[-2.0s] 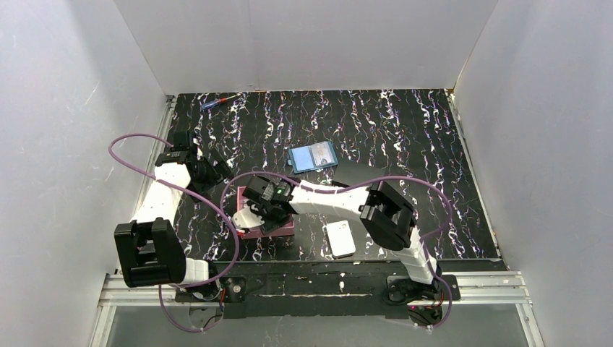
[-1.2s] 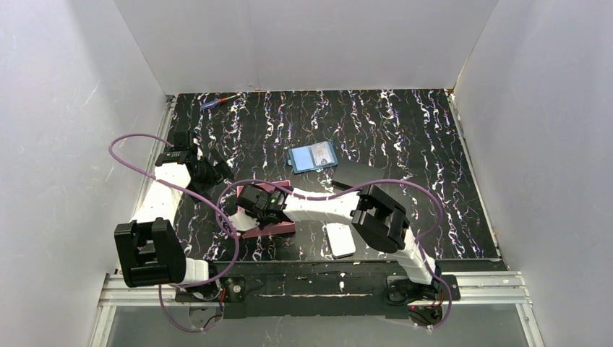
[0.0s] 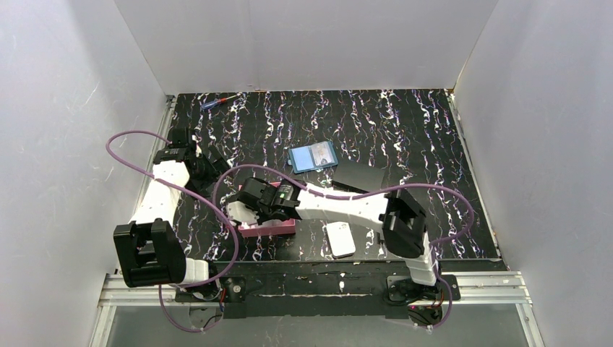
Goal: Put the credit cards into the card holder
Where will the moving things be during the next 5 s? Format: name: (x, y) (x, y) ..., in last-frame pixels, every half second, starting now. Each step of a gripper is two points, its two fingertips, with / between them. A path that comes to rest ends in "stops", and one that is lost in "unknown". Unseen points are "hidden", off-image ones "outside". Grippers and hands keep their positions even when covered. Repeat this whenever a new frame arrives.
silver credit card: (272, 219) (278, 205) (278, 192) (277, 187) (276, 189) hidden hidden hidden hidden hidden (319, 155)
robot's left gripper: (210, 193)/(232, 177) (212, 186)/(234, 170) (226, 175)/(243, 159) (242, 181)/(251, 162) (256, 194)/(260, 171) (264, 197)/(268, 179) (262, 197)/(266, 185) (268, 191)/(268, 191) (268, 189)/(268, 189) (252, 155)/(267, 135) (301, 155)/(308, 151)
robot's right gripper: (278, 201)/(278, 201) (284, 194)/(284, 194) (275, 181)/(275, 181) (280, 176)/(280, 176) (271, 185)/(271, 185) (268, 190)/(268, 190) (268, 192)/(268, 192) (266, 195)/(271, 185) (272, 189)/(272, 189) (306, 145)/(306, 145) (326, 153)/(326, 153)

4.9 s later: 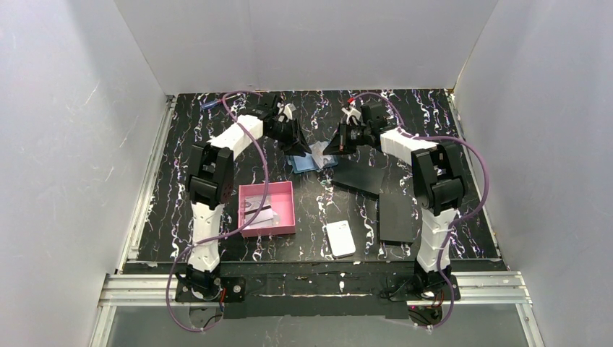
silver credit card: (319, 154) (320, 156) (322, 156) (319, 155) (317, 155) (316, 154) (314, 154) (313, 154) (310, 156) (306, 157) (304, 159)
robot's left gripper: (306, 153)/(310, 151) (300, 160)/(300, 160) (298, 163)/(298, 163) (298, 164)/(298, 164) (298, 164)/(298, 164) (298, 164)/(298, 164) (298, 165)/(298, 165) (298, 165)/(298, 165) (289, 159)/(290, 159) stops
robot's right gripper: (324, 152)/(324, 152) (325, 156)/(325, 156) (327, 156)/(327, 156) (322, 156)/(322, 156) (318, 152)/(318, 152) (313, 153)/(316, 154) (319, 152)/(325, 152) (314, 154)/(315, 155) (311, 153)/(314, 154) (310, 151)/(314, 151) (300, 151)/(305, 151)

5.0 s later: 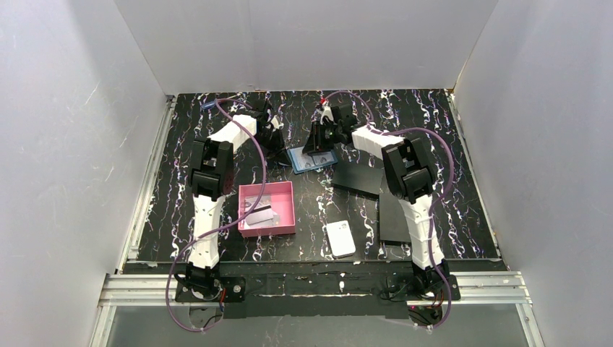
silver credit card: (304, 159) (304, 159) (303, 159) (303, 159) (303, 159) (303, 158) (303, 158) (305, 157) (306, 157) (311, 155) (323, 151)
robot's left gripper: (291, 163)/(291, 163) (291, 163)/(291, 163) (291, 163)/(291, 163) (292, 159)/(293, 158) (295, 151)/(299, 149) (296, 156)/(301, 152) (294, 159)/(301, 154) (296, 162)/(303, 157) (297, 162)/(303, 158) (303, 156)/(307, 153) (311, 151)/(316, 146)
robot's right gripper: (303, 151)/(308, 151) (300, 152)/(308, 153) (301, 158)/(309, 157) (304, 158)/(311, 158) (309, 159)/(310, 159) (311, 158)/(312, 158) (312, 158)/(312, 158) (312, 158)/(312, 158) (312, 158)/(312, 158) (314, 157)/(314, 157) (322, 151)/(325, 152)

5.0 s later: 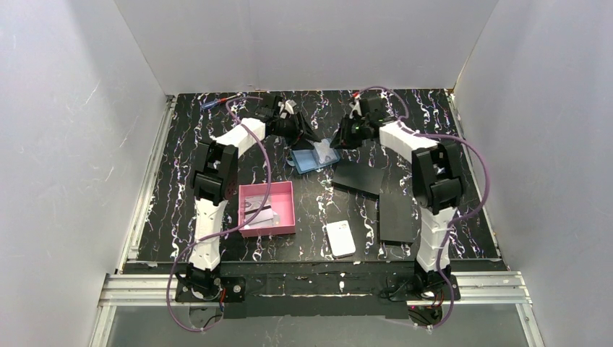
silver credit card: (323, 150) (317, 154) (309, 157) (306, 158) (306, 158) (306, 158) (306, 158) (306, 158) (306, 158) (308, 156) (318, 153)
robot's left gripper: (315, 146)/(320, 141) (325, 146)/(331, 140) (293, 151)/(299, 145) (297, 155)/(303, 149) (302, 157)/(308, 151) (298, 163)/(306, 157) (299, 160)/(307, 155) (300, 160)/(308, 154) (301, 163)/(309, 157) (309, 159)/(314, 156) (315, 154)/(321, 149)
robot's right gripper: (331, 145)/(335, 146) (345, 141)/(355, 142) (318, 158)/(320, 159) (313, 157)/(314, 157) (316, 159)/(317, 159) (315, 159)/(316, 159) (316, 159)/(316, 159) (315, 159)/(316, 159) (315, 159)/(316, 159) (315, 158)/(315, 158) (335, 143)/(337, 144)

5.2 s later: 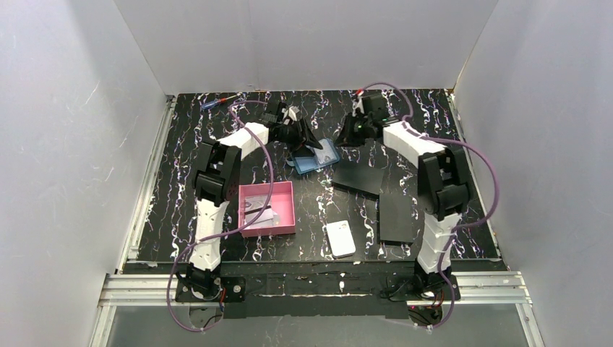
white card with black stripe: (259, 214) (259, 214) (259, 214) (259, 214) (259, 214) (259, 214) (259, 214) (257, 211) (255, 208) (259, 195) (261, 194)
robot's left gripper: (315, 154)/(322, 148) (327, 152)/(333, 146) (295, 135)/(304, 128) (238, 188)/(250, 181) (241, 199)/(249, 194) (242, 201)/(249, 196) (242, 200)/(249, 196) (243, 200)/(249, 196) (241, 200)/(249, 195) (243, 175)/(254, 168) (254, 182)/(263, 178)
robot's right gripper: (335, 143)/(337, 144) (353, 148)/(359, 149) (325, 154)/(341, 147) (263, 184)/(275, 175) (258, 205)/(274, 200) (261, 212)/(274, 208) (262, 212)/(271, 209) (253, 208)/(262, 205) (254, 205)/(255, 205) (270, 181)/(270, 181) (269, 187)/(269, 187)

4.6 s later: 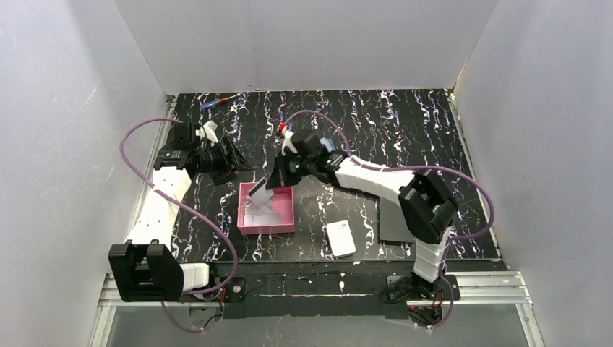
white card with black stripe: (261, 192) (261, 195) (262, 200) (260, 195) (263, 188) (267, 180) (278, 169) (290, 158) (301, 150) (308, 152) (309, 152)
robot's left gripper: (240, 175)/(252, 168) (253, 181)/(262, 176) (261, 185)/(261, 185) (259, 181)/(259, 181) (262, 178)/(262, 178) (265, 168)/(265, 168) (272, 161)/(273, 158) (280, 157)/(280, 157) (297, 148)/(297, 148) (303, 150)/(303, 150) (306, 151)/(306, 151)
robot's right gripper: (267, 186)/(267, 186) (270, 186)/(270, 186) (269, 189)/(269, 189) (279, 179)/(285, 180) (280, 188)/(285, 191) (275, 169)/(277, 175) (283, 158)/(283, 158) (292, 153)/(292, 154) (319, 144)/(321, 144) (328, 156)/(328, 156) (330, 155)/(330, 155)

